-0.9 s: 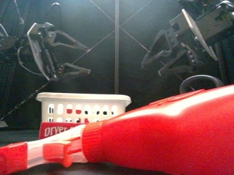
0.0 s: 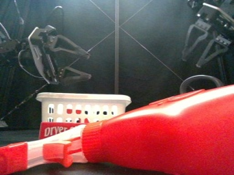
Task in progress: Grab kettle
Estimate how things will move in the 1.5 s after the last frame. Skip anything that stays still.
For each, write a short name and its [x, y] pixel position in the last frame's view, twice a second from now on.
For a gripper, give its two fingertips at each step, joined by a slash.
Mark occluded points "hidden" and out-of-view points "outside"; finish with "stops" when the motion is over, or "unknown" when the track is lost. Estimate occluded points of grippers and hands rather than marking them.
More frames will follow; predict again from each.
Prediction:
white kettle with black handle: [202, 102] [202, 102] [202, 102] [210, 84]
right gripper: [184, 60]/[198, 66] [186, 84]/[201, 87] [192, 87]/[195, 87] [188, 76]/[191, 78]

